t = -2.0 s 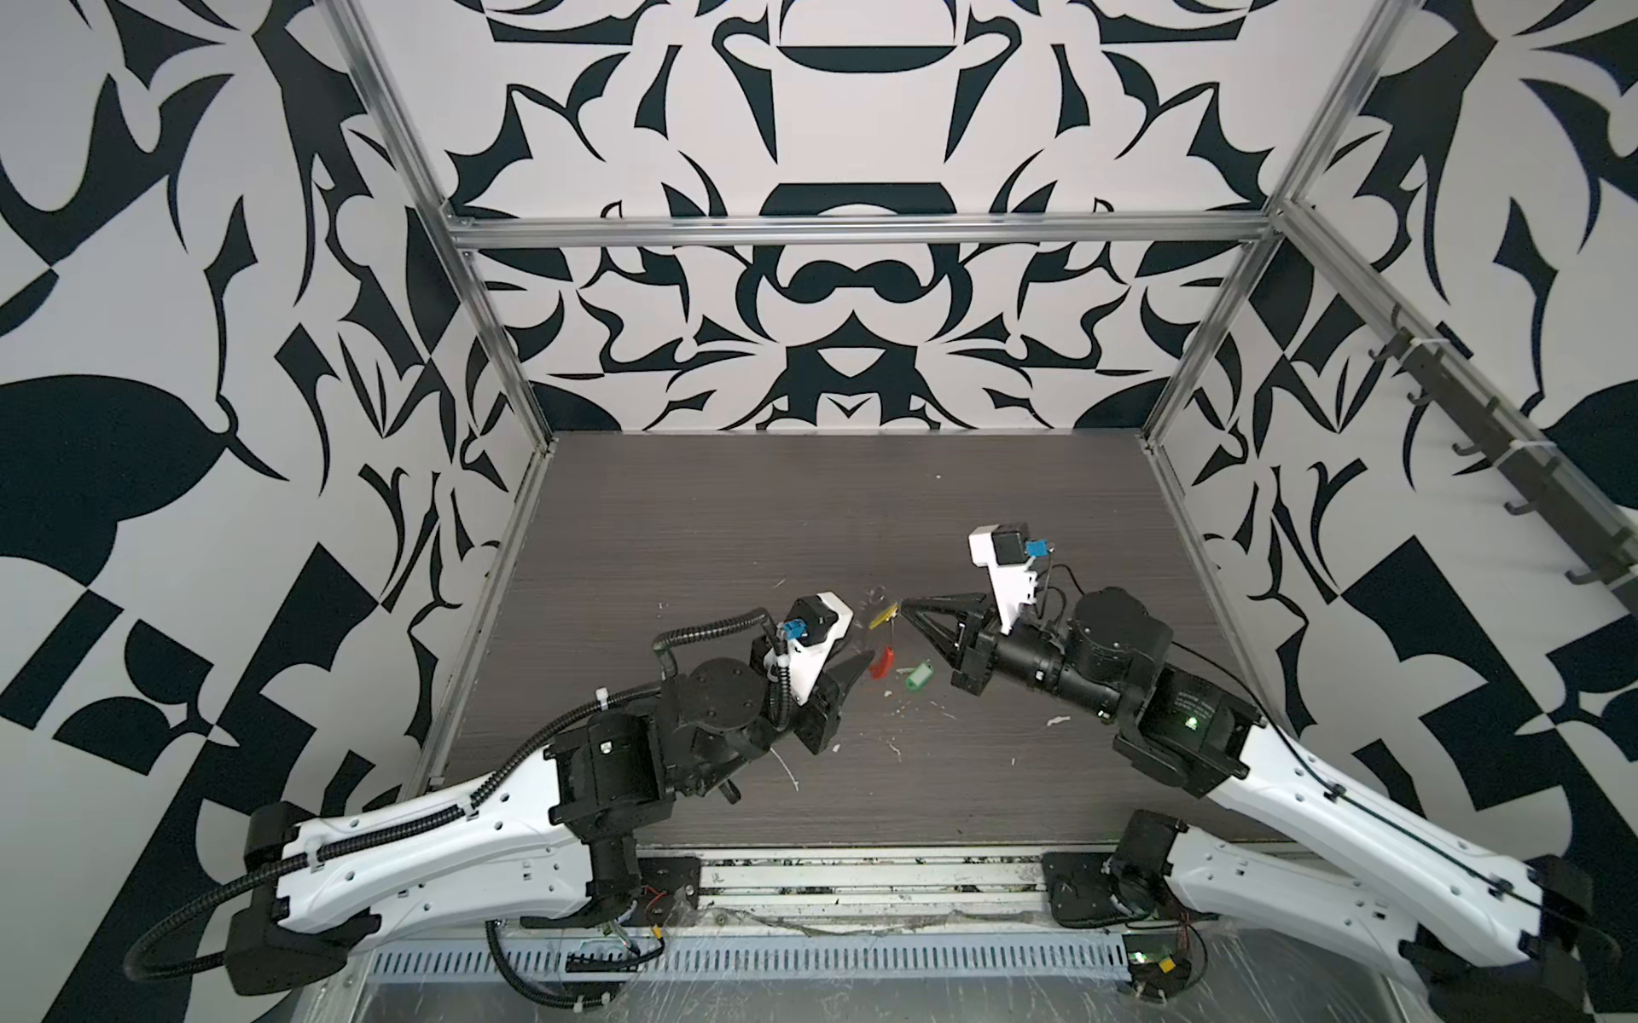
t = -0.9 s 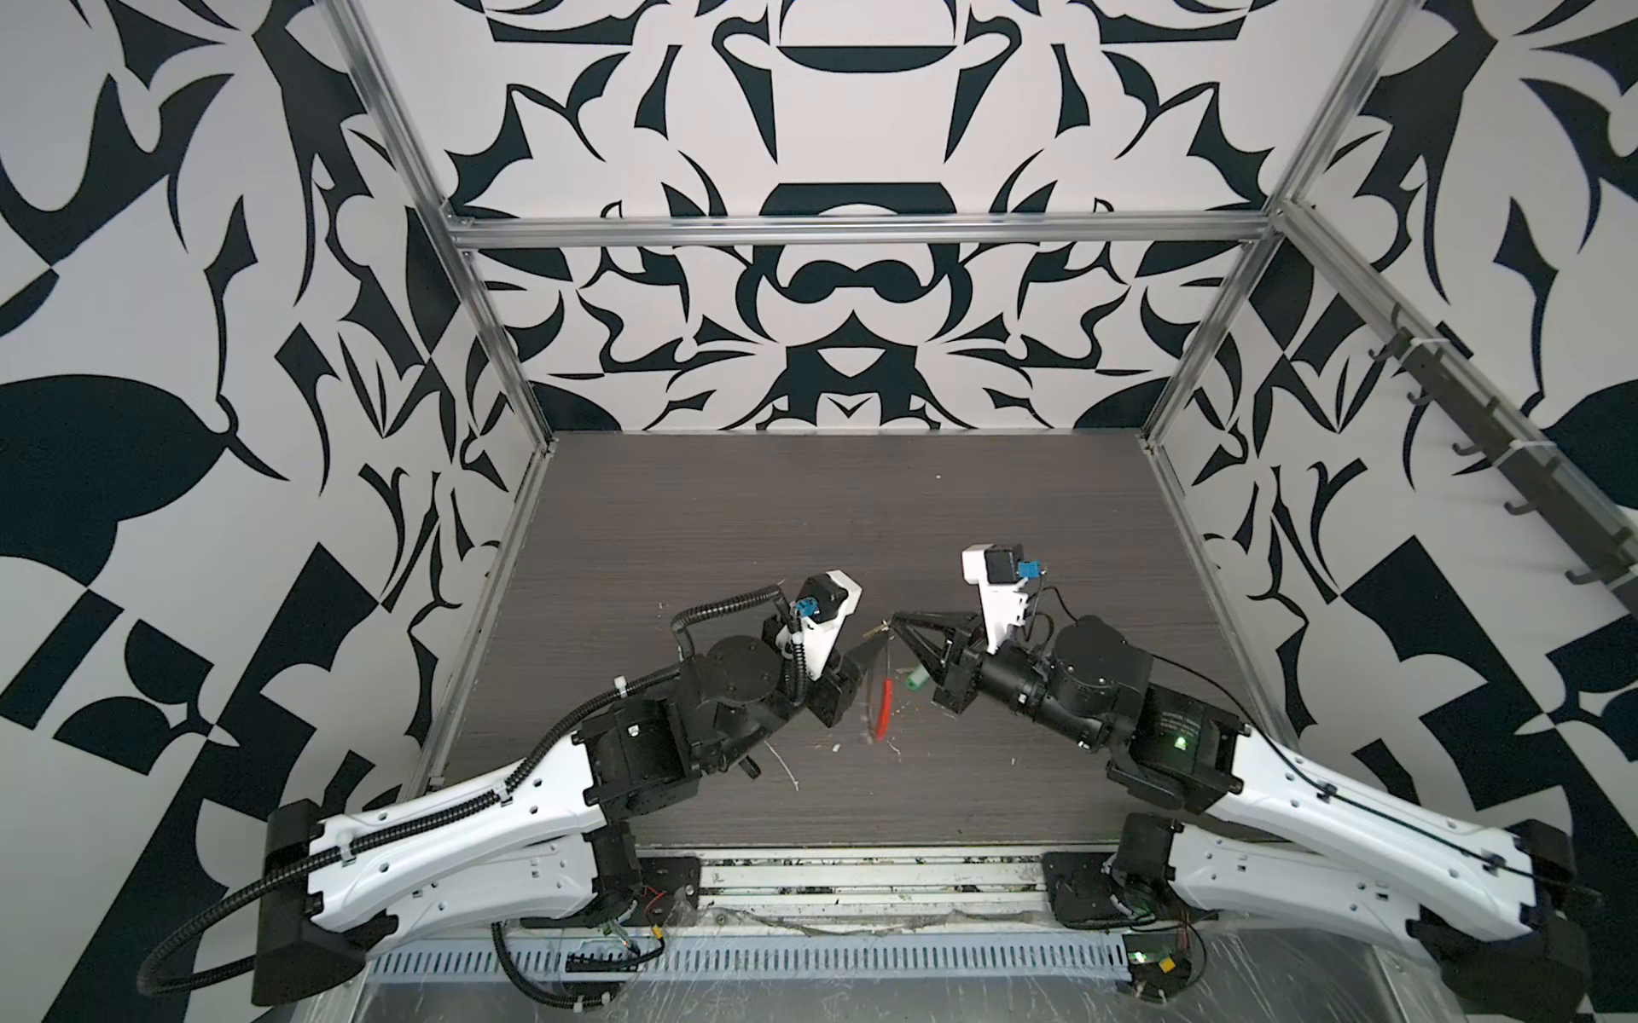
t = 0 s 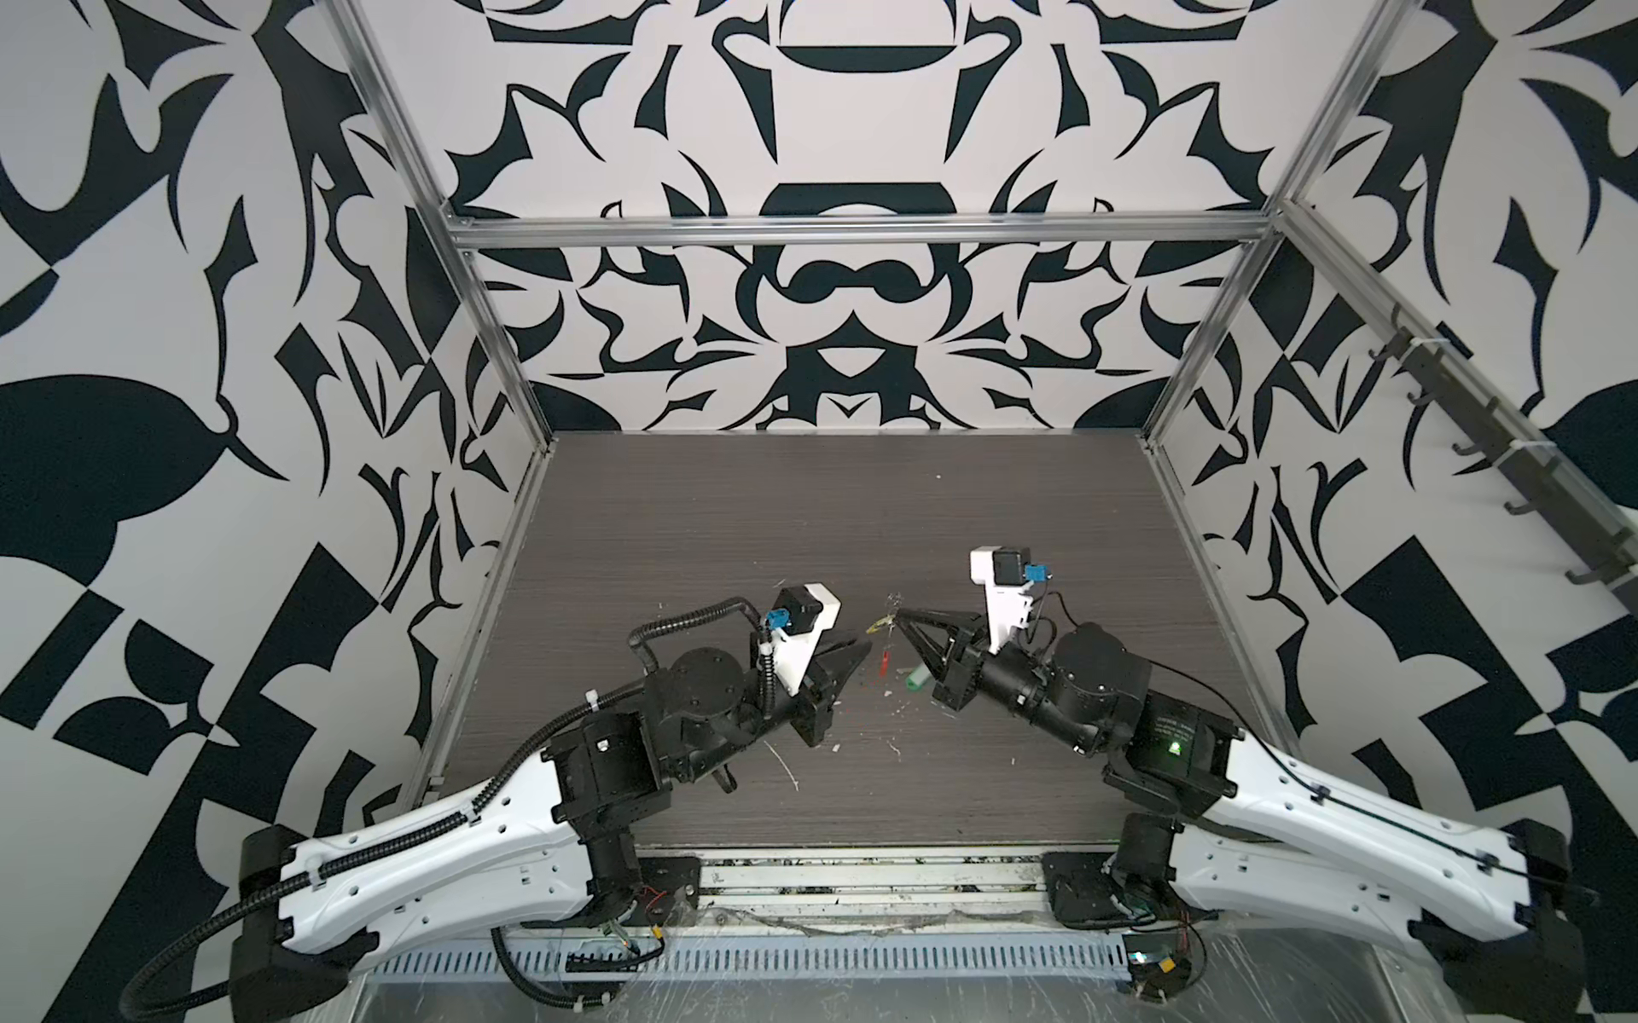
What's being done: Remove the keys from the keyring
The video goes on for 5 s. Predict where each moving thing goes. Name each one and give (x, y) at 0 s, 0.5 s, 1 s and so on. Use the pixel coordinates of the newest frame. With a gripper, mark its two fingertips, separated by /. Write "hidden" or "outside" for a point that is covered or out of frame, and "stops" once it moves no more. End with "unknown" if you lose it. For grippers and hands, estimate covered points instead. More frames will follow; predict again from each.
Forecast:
large metal keyring with red grip: (870, 673) (874, 695) (880, 680) (877, 679) (872, 686) (867, 702) (868, 729) (868, 737) (865, 716) (873, 691) (875, 688)
key with yellow tag: (880, 624) (884, 621) (875, 622) (865, 634) hidden hidden hidden (845, 668) hidden hidden hidden
robot's left gripper: (860, 635)/(871, 646) (869, 652)/(890, 674) (859, 632)/(886, 659) (862, 623)/(880, 641) (872, 635)/(876, 639) (869, 649)/(872, 653) (878, 672)/(880, 677) (873, 651)/(893, 692) (819, 608)/(855, 644) (801, 622)/(841, 643) (797, 616)/(839, 620)
robot's right gripper: (897, 616)/(898, 616) (896, 614)/(896, 614) (885, 619)/(885, 619) (872, 630)/(873, 630) (875, 630)/(875, 630) (913, 667)/(930, 642) (884, 726)/(898, 688) (865, 724)/(866, 720) (864, 706)/(865, 702) (872, 681)/(874, 678) (871, 683)/(873, 680)

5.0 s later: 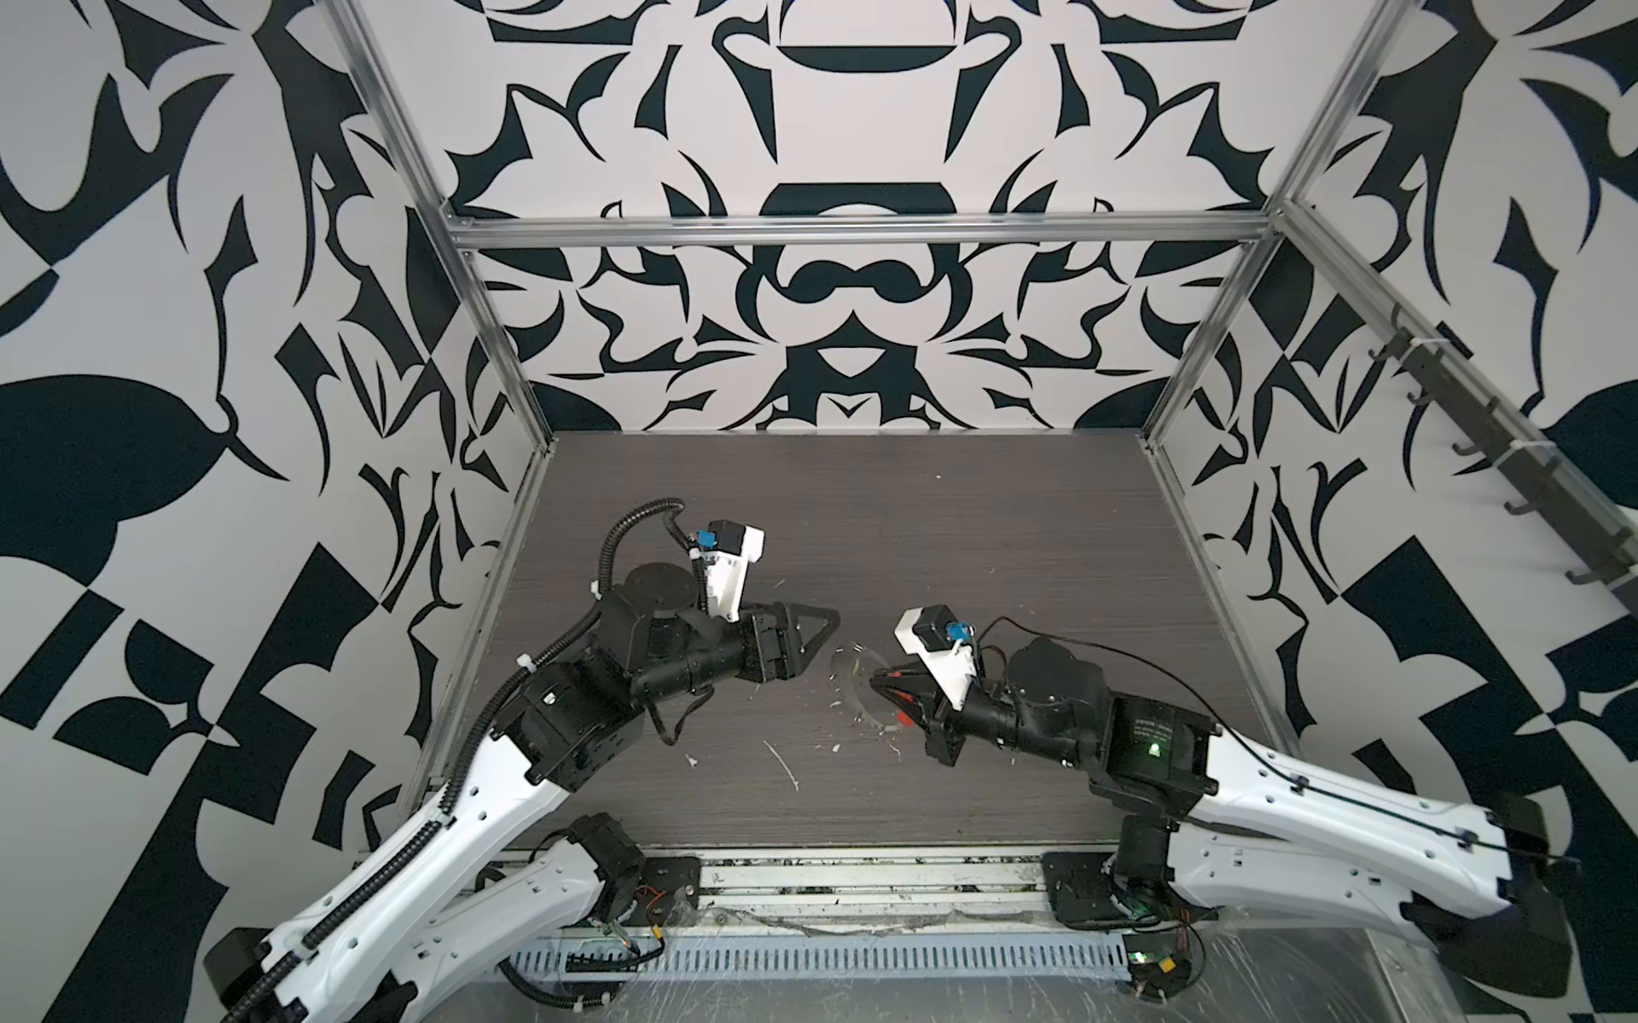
large metal keyring with red grip: (875, 688) (870, 693) (856, 676) (838, 660) (838, 723) (846, 749) stops
key with yellow tag: hidden (827, 675) (825, 656) (812, 662) (827, 718) (842, 734) (851, 737) (847, 737) (845, 739) hidden hidden
robot's left gripper: (797, 616)/(839, 620) (807, 607)/(842, 603) (786, 605)/(821, 598) (802, 605)/(818, 601) (813, 597)/(814, 597) (806, 599)/(824, 596) (734, 618)/(787, 610) (722, 633)/(775, 626) stops
robot's right gripper: (871, 683)/(873, 680) (847, 687)/(849, 683) (840, 659)/(843, 655) (819, 656)/(822, 653) (819, 665)/(833, 649) (852, 676)/(874, 646) (849, 714)/(870, 692) (832, 725)/(847, 714) (823, 719)/(834, 709) (821, 722)/(824, 719) (823, 706)/(824, 705)

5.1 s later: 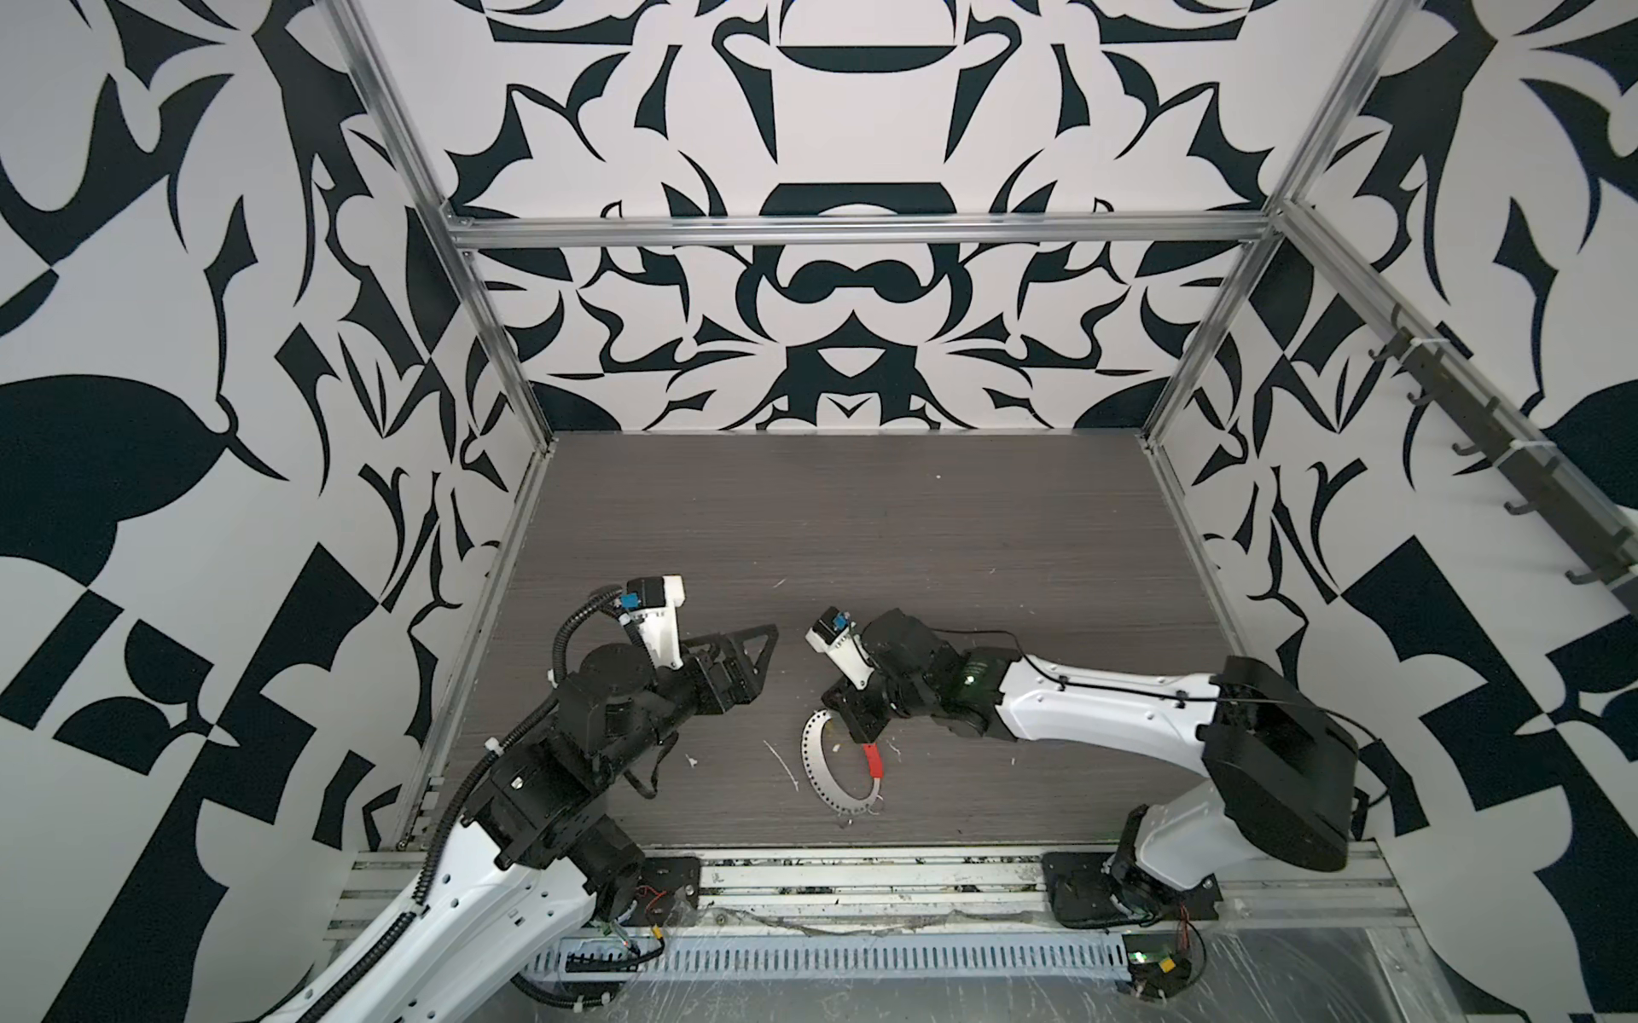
large metal keyring with red grip: (842, 760) (842, 711) (860, 697) (868, 684) (875, 675) hidden hidden (883, 665) hidden hidden (857, 724)
key with yellow tag: hidden hidden (852, 685) hidden hidden hidden hidden hidden hidden hidden (829, 655)
robot's left gripper: (724, 638)/(777, 631) (756, 656)/(803, 654) (785, 679)/(827, 683) (816, 656)/(859, 675) (851, 646)/(888, 674) (851, 637)/(897, 675) (860, 627)/(890, 651) (860, 617)/(892, 640) (869, 621)/(886, 633) (851, 618)/(889, 646) (781, 611)/(859, 648)
robot's right gripper: (825, 702)/(825, 701) (844, 680)/(845, 679) (872, 657)/(873, 657) (885, 650)/(886, 650) (889, 637)/(890, 637) (888, 631)/(889, 631) (888, 633)/(889, 633) (896, 633)/(897, 634) (894, 637)/(895, 637) (895, 636)/(904, 637) (875, 659)/(901, 657)

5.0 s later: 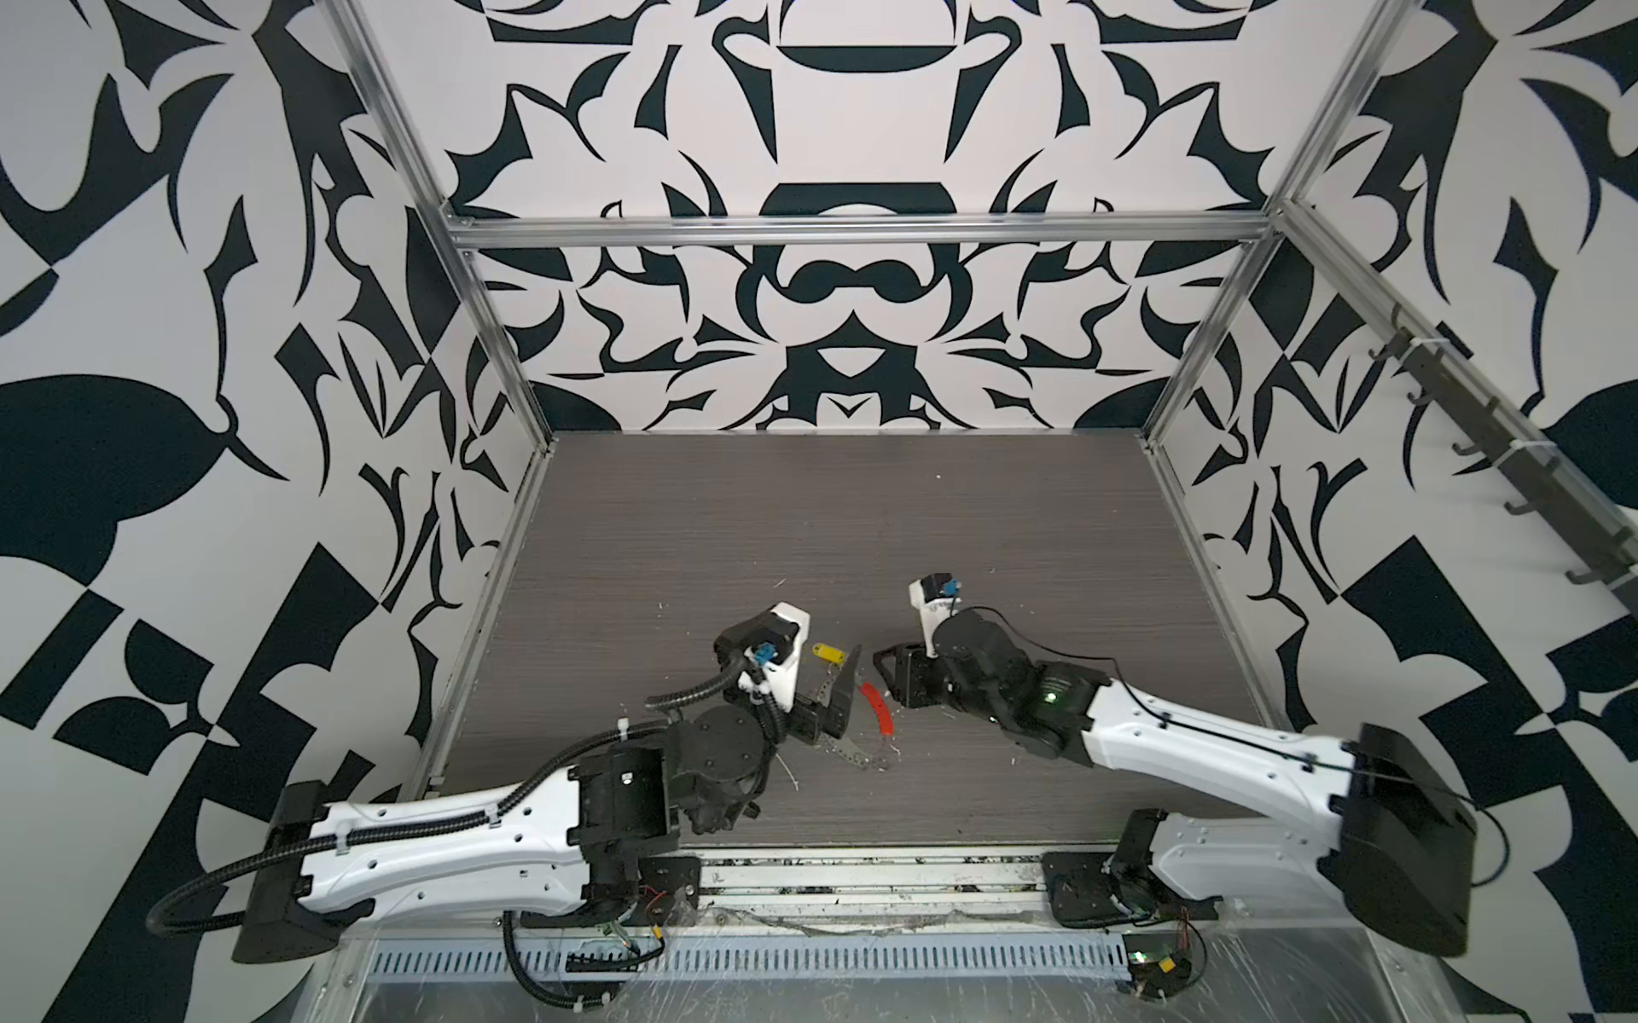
large metal keyring with red grip: (857, 724) (857, 724) (857, 724) (857, 724) (859, 721) (870, 707) (883, 689) (884, 690) (879, 699) stops
key with yellow tag: (829, 655) (824, 650) hidden hidden hidden hidden hidden hidden (873, 708) stops
robot's left gripper: (781, 611)/(859, 648) (756, 629)/(831, 661) (749, 641)/(821, 673) (742, 641)/(813, 672) (744, 643)/(815, 674) (752, 646)/(822, 679) (772, 654)/(838, 693) (791, 660)/(855, 702) (810, 667)/(863, 716) (831, 685)/(881, 742) (841, 690)/(882, 741)
robot's right gripper: (875, 660)/(901, 657) (823, 682)/(853, 673) (814, 674)/(839, 665) (823, 675)/(841, 668) (834, 667)/(841, 664) (849, 658)/(849, 657) (887, 642)/(888, 642) (885, 657)/(886, 657) (876, 686)/(876, 685) stops

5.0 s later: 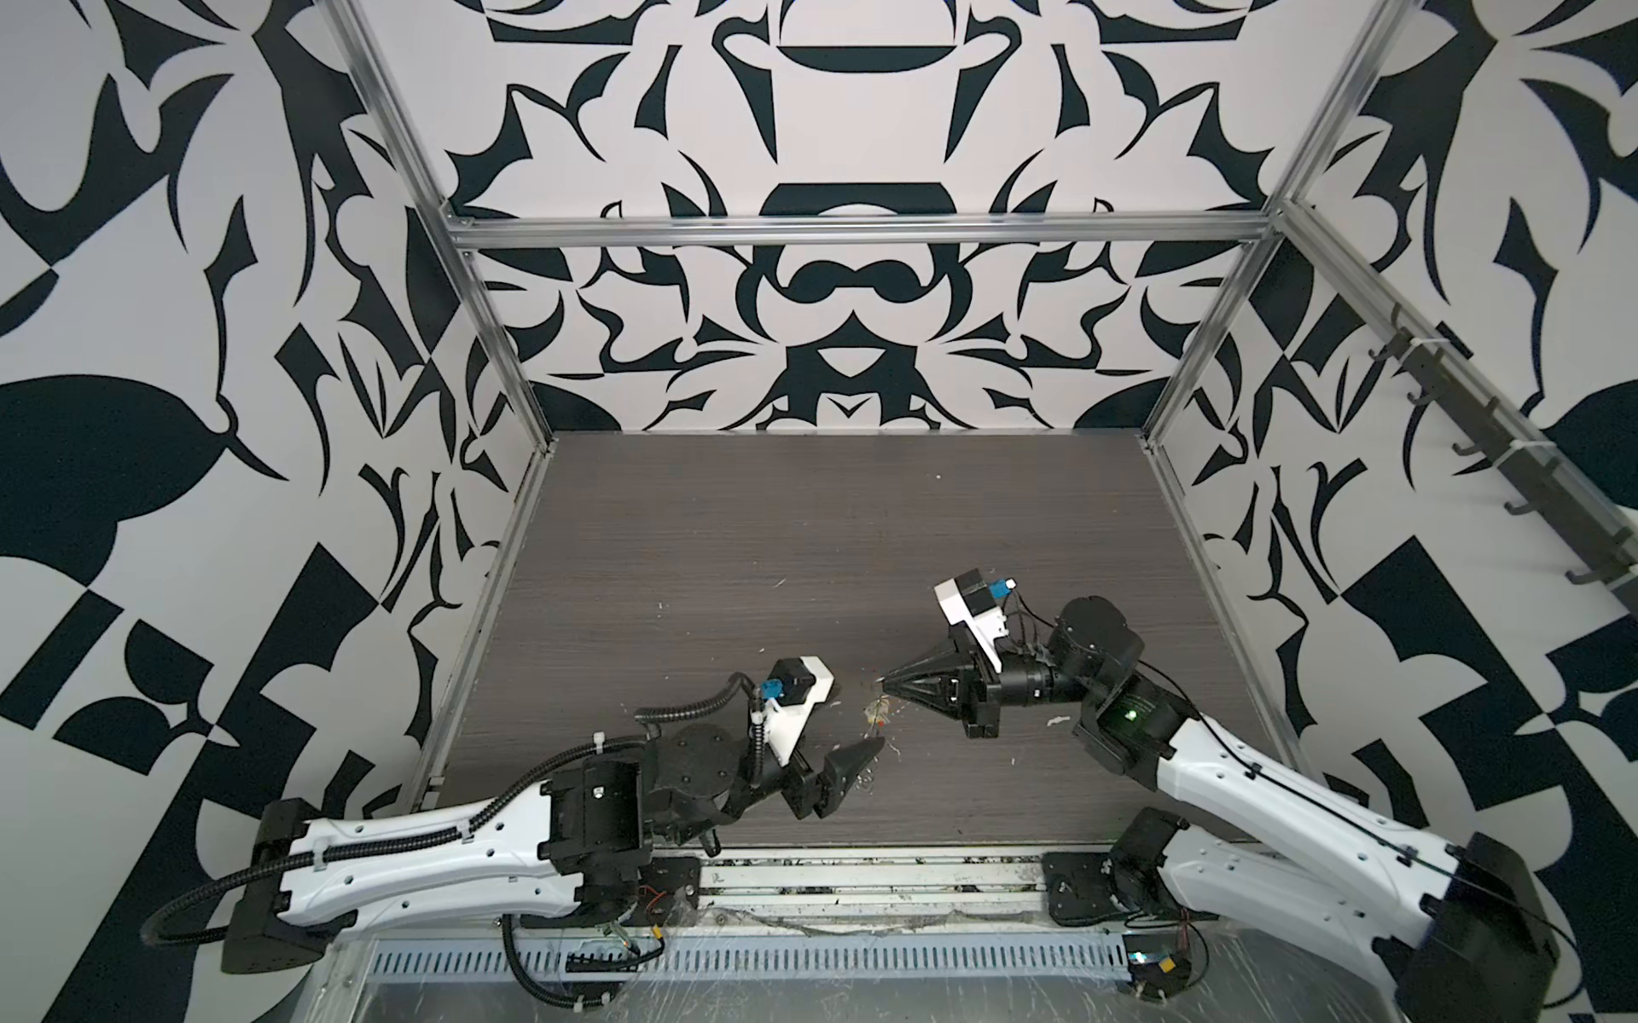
robot's left gripper: (841, 690)/(882, 741) (808, 662)/(853, 702) (833, 681)/(882, 732) (846, 678)/(892, 731) (868, 688)/(888, 713) (878, 701)/(880, 704) (884, 712)/(886, 714) (880, 715)/(882, 717) stops

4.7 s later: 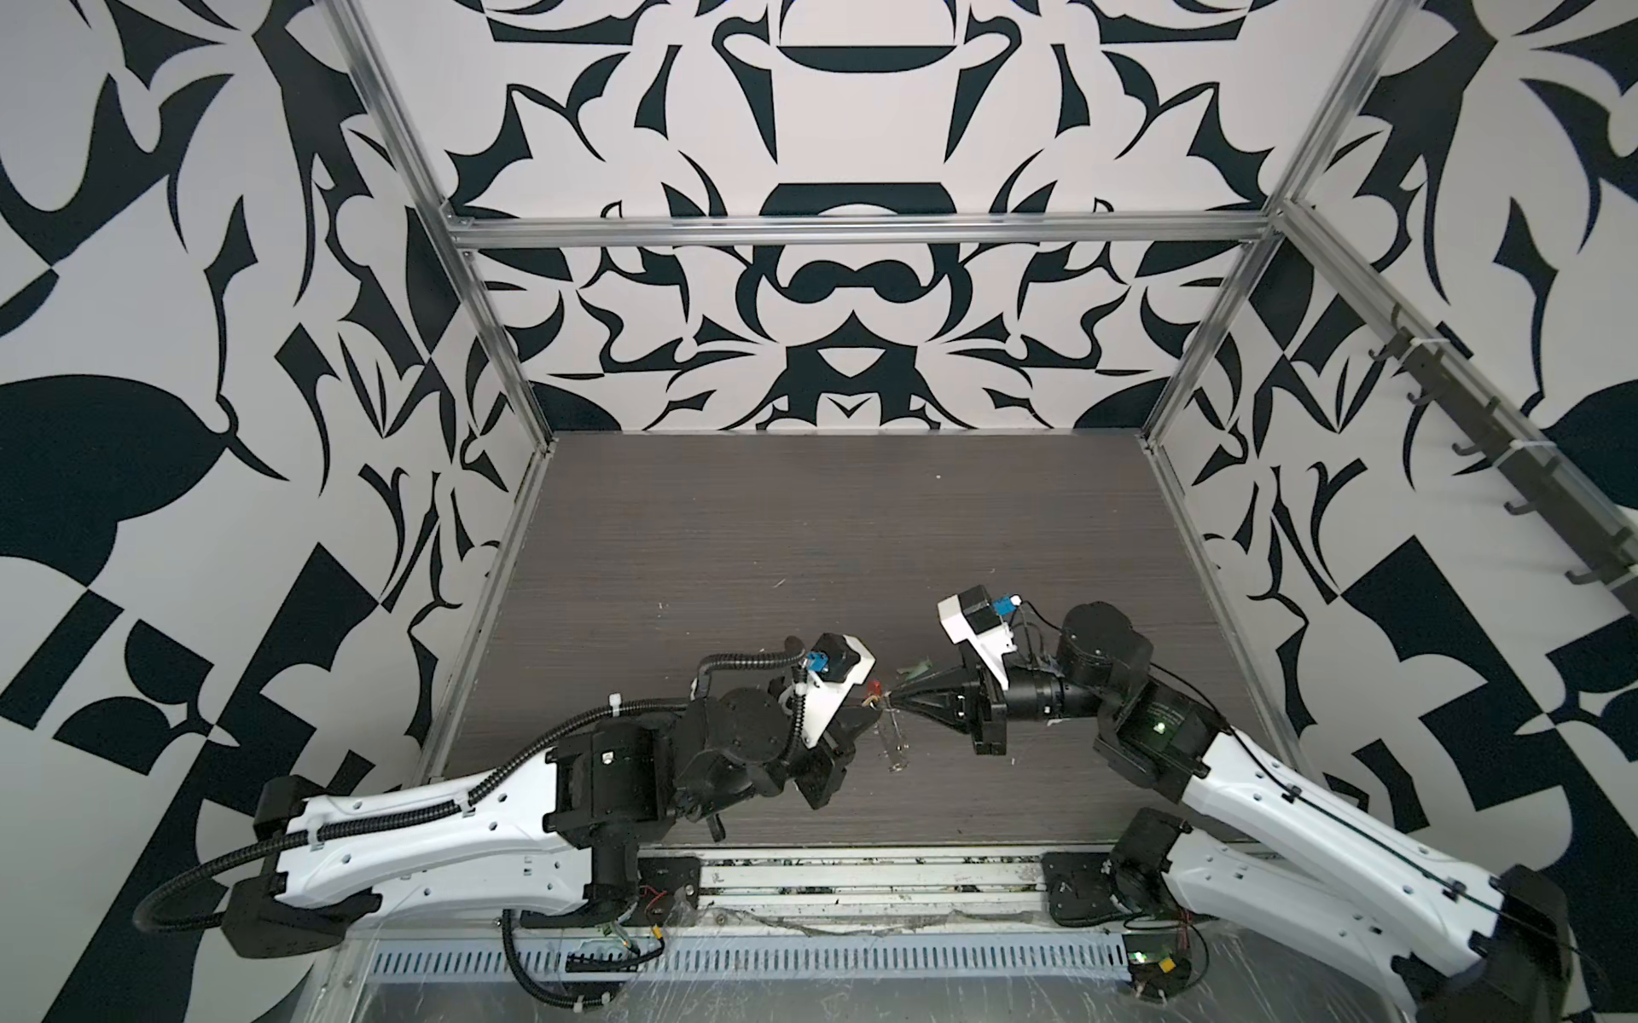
large metal keyring with red grip: (888, 721) (883, 731) (873, 740) (862, 748) (864, 737) (870, 722) stops
robot's left gripper: (877, 710)/(879, 712) (863, 712)/(865, 714) (848, 706)/(850, 708) (849, 685)/(857, 695) (855, 664)/(875, 688) (817, 663)/(858, 703) (840, 678)/(883, 723) (827, 672)/(869, 716) (823, 682)/(867, 723) (834, 687)/(880, 733) (848, 689)/(884, 729)
robot's right gripper: (892, 695)/(892, 694) (888, 701)/(888, 700) (872, 707)/(872, 706) (865, 717)/(865, 716) (859, 721)/(859, 720) (868, 700)/(868, 699) stops

